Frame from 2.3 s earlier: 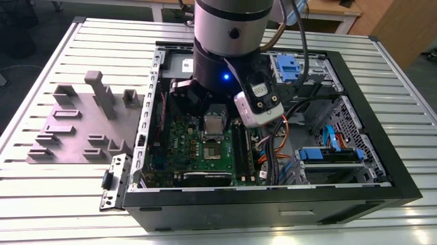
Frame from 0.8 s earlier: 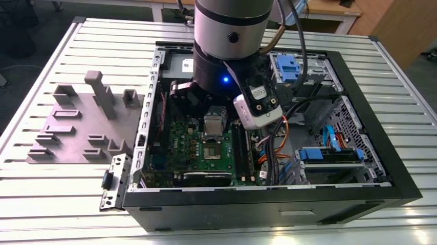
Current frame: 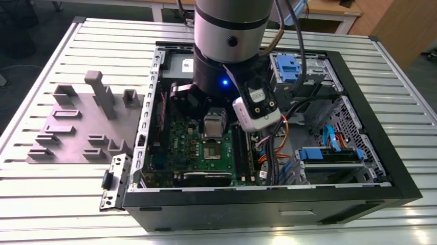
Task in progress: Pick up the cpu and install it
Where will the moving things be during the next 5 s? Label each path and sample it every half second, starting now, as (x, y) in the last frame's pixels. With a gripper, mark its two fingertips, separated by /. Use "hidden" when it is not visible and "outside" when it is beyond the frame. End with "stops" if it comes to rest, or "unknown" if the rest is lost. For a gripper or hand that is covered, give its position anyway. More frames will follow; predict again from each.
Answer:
silver square CPU: (213, 128) (213, 131) (213, 133) (213, 133) (213, 134) (213, 134) (213, 136) (213, 137) (214, 138) stops
gripper: (226, 132)/(205, 132) (225, 134)/(205, 134) (225, 136)/(205, 136) (225, 136)/(205, 136) (225, 137)/(205, 136) (225, 137)/(205, 136) (225, 138)/(205, 138) (226, 140)/(206, 140) stops

